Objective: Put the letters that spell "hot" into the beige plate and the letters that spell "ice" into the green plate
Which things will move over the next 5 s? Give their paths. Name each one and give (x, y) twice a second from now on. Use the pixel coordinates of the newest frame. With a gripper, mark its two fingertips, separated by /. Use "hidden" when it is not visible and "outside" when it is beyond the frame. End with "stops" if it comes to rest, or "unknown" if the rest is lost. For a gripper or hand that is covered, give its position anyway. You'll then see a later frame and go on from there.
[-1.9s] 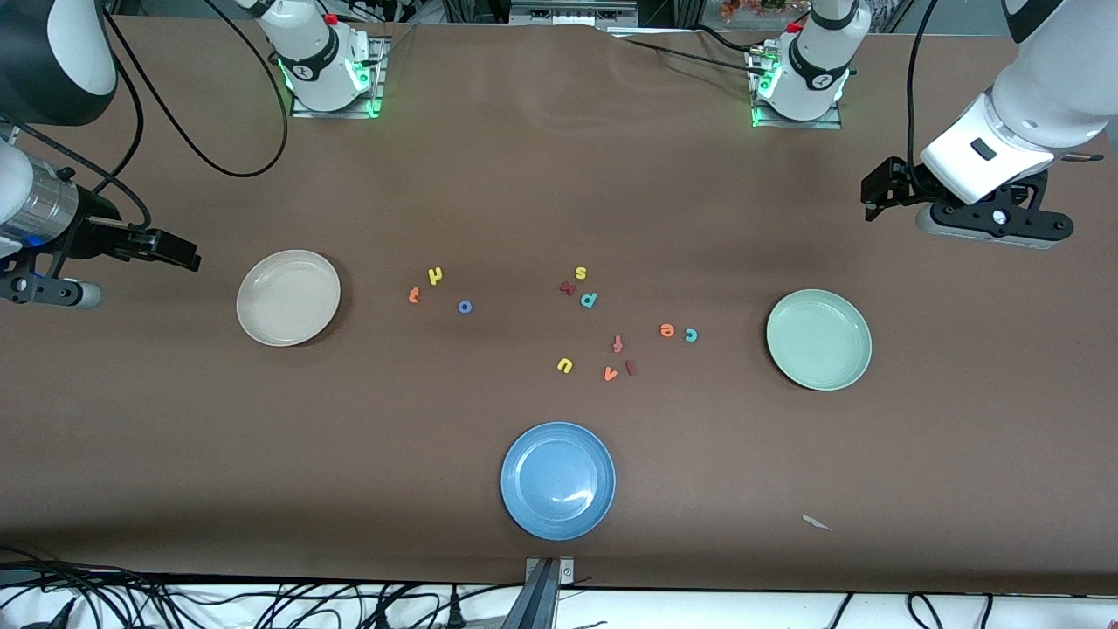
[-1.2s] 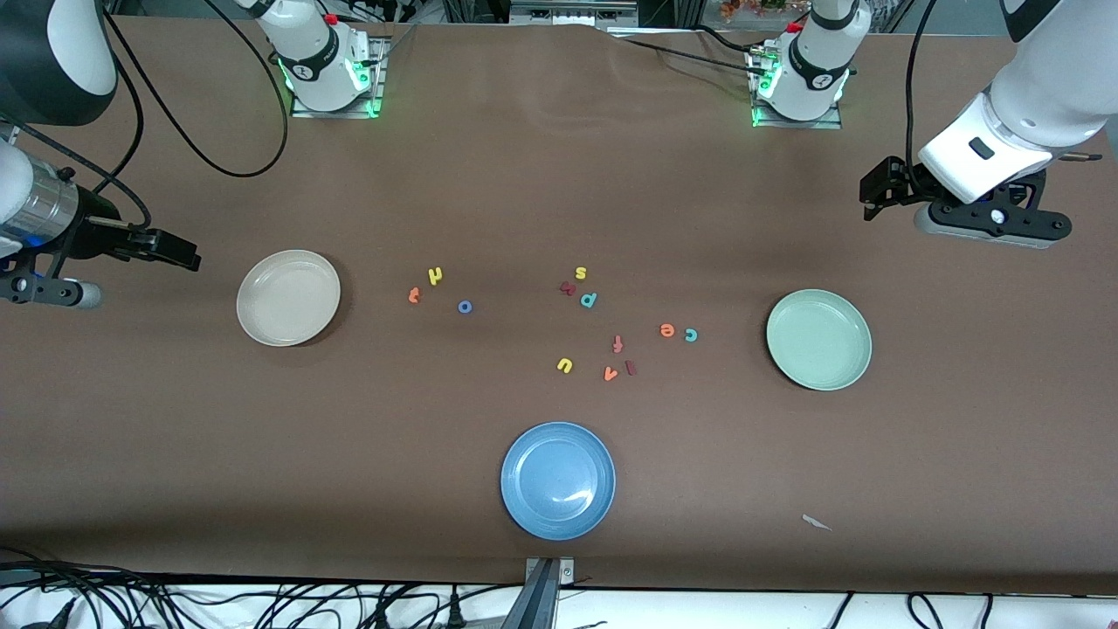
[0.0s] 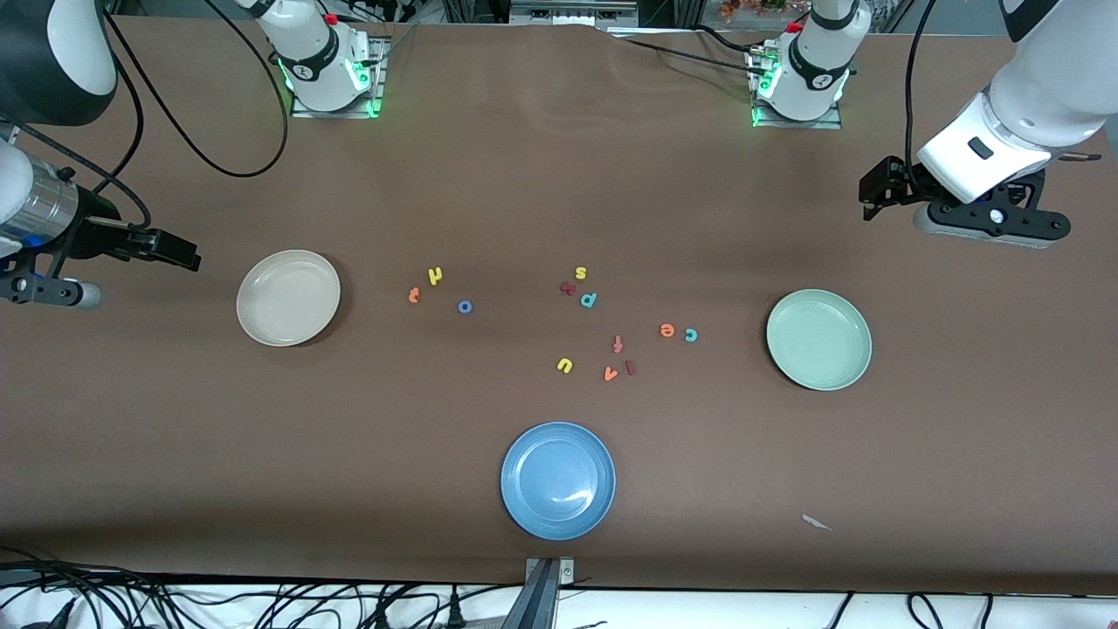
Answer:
robot's left gripper: (868, 213)/(940, 223) (868, 213)/(939, 223) (868, 213)/(939, 223) (868, 213)/(939, 223) (867, 213)/(938, 223) (866, 213)/(937, 223) (851, 209)/(921, 222) (811, 228)/(877, 245) (692, 291)/(750, 296) (646, 331)/(695, 324) (626, 363)/(672, 355)
robot's right gripper: (134, 256)/(195, 265) (135, 254)/(196, 263) (135, 252)/(196, 260) (135, 248)/(196, 257) (134, 242)/(198, 250) (139, 243)/(204, 250) (220, 261)/(281, 259) (344, 291)/(396, 279) (411, 289)/(456, 276) (416, 275)/(453, 265) (421, 268)/(445, 262)

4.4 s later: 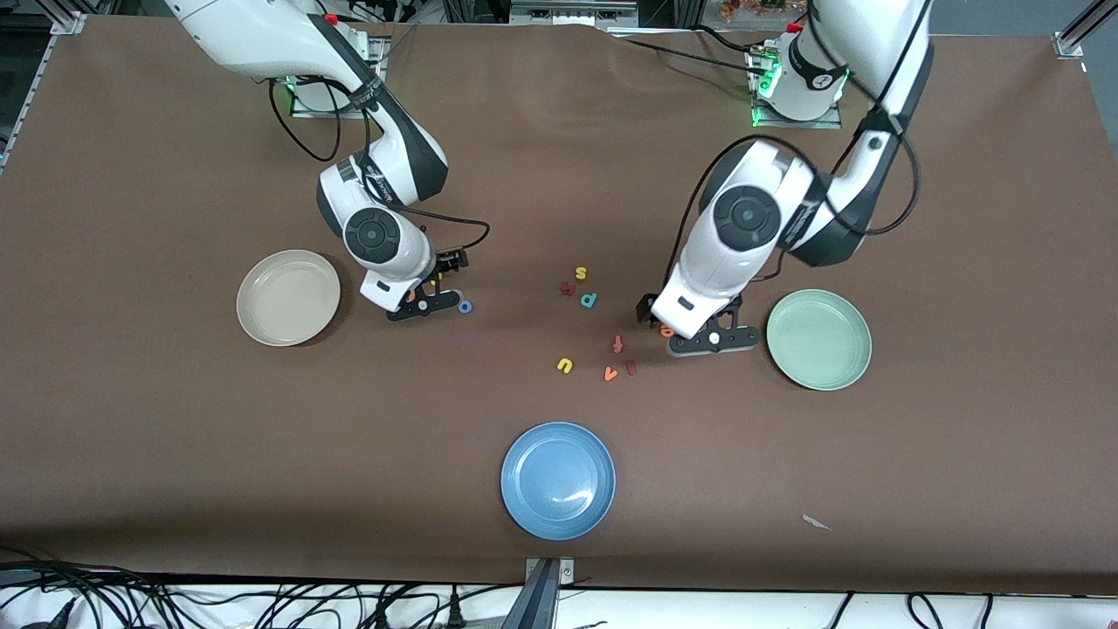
yellow letter h: (435, 274) (435, 274) (435, 274) (435, 274) (428, 277) (409, 283) hidden hidden hidden hidden (264, 292)
robot's left gripper: (653, 321)/(704, 316) (631, 355)/(677, 347) (613, 368)/(650, 361) (616, 365)/(641, 360) (624, 364)/(640, 361) (630, 364)/(635, 363) (638, 366)/(643, 365) (724, 372)/(729, 372) (782, 337)/(787, 338) (785, 325)/(802, 330) (756, 323)/(803, 332)
robot's right gripper: (414, 277)/(454, 266) (420, 267)/(445, 261) (423, 270)/(447, 265) (427, 274)/(444, 270) (430, 274)/(442, 271) (367, 276)/(381, 275) (270, 281)/(284, 281) (262, 291)/(275, 289) (247, 298)/(287, 292) (316, 289)/(364, 291) (374, 293)/(416, 303)

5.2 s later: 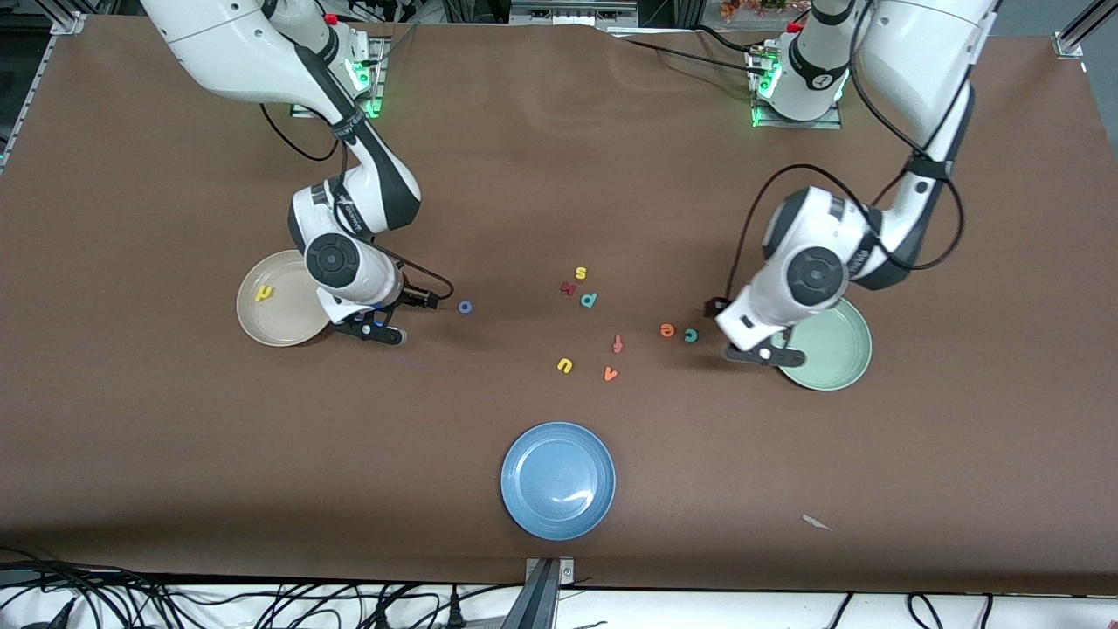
orange letter e: (667, 328) (667, 328) (667, 328) hidden (667, 328) (667, 328) (669, 329) (700, 334) (770, 341) hidden hidden
robot's left gripper: (718, 315)/(765, 321) (660, 295)/(706, 307) (668, 298)/(704, 329) (662, 303)/(684, 343) (658, 303)/(674, 343) (660, 306)/(673, 342) (664, 320)/(669, 333) (696, 326)/(702, 339) (788, 336)/(794, 350) (813, 317)/(823, 340) (793, 309)/(816, 350)
robot's right gripper: (387, 292)/(427, 302) (397, 292)/(425, 299) (405, 295)/(422, 299) (407, 296)/(416, 298) (310, 285)/(320, 287) (295, 278)/(304, 278) (292, 287)/(333, 288) (378, 295)/(424, 304) (439, 299)/(480, 312) (449, 302)/(478, 311) (457, 306)/(470, 309)

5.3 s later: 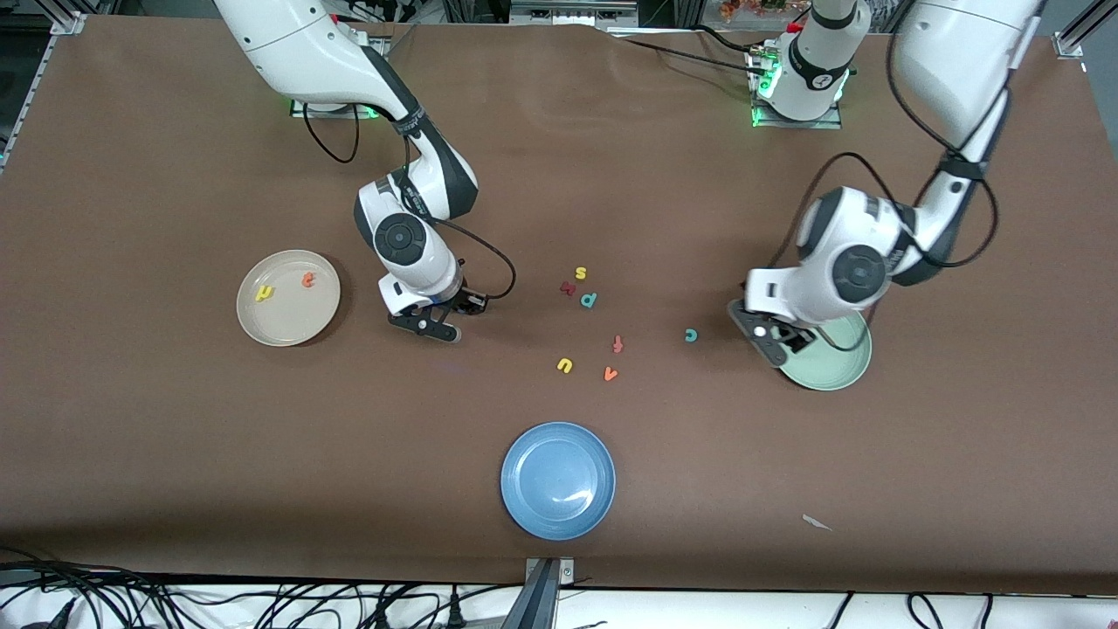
teal letter c: (690, 334) (690, 334) hidden hidden hidden hidden hidden hidden hidden (811, 353) (811, 353)
robot's left gripper: (749, 301)/(779, 338) (691, 290)/(732, 313) (673, 308)/(707, 331) (678, 319)/(705, 339) (688, 332)/(698, 340) (699, 344)/(710, 352) (766, 354)/(777, 364) (806, 342)/(816, 353) (805, 333)/(834, 361) (848, 305)/(894, 340) (864, 268)/(929, 284)
robot's right gripper: (458, 306)/(470, 309) (407, 301)/(421, 305) (325, 299)/(340, 301) (294, 295)/(308, 295) (271, 294)/(284, 293) (279, 295)/(299, 295) (237, 308)/(284, 307) (164, 278)/(218, 279) (130, 261)/(189, 263) (128, 265)/(190, 268) (114, 265)/(177, 271)

